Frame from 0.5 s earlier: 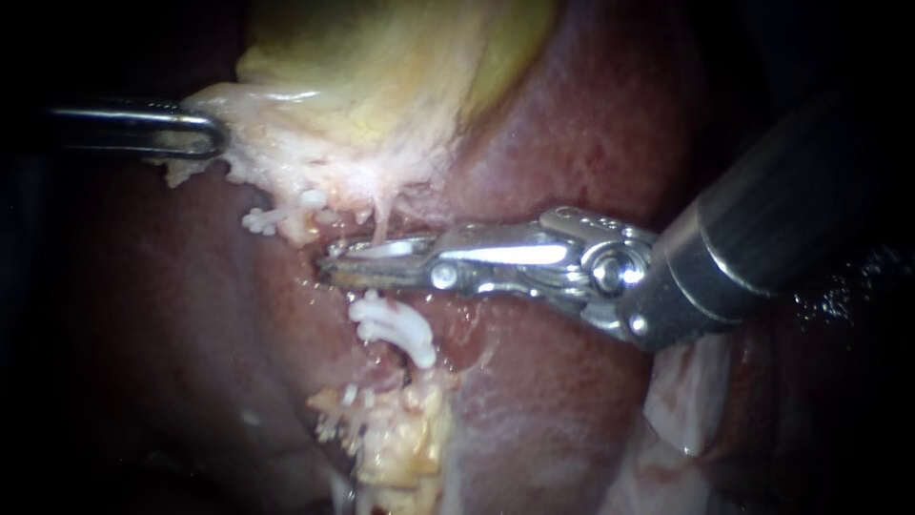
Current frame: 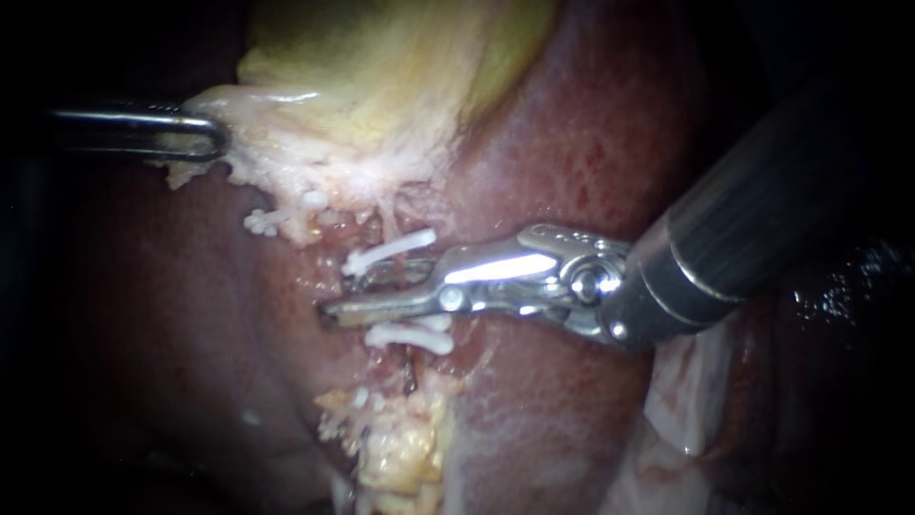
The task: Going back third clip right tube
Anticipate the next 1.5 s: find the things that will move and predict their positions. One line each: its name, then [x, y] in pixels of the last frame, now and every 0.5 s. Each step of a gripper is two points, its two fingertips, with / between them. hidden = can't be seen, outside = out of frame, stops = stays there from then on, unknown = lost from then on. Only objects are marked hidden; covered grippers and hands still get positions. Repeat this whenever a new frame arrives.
right gripper: [346, 278]/[320, 310] [410, 262]/[383, 320] [493, 235]/[488, 320] [558, 222]/[559, 316]

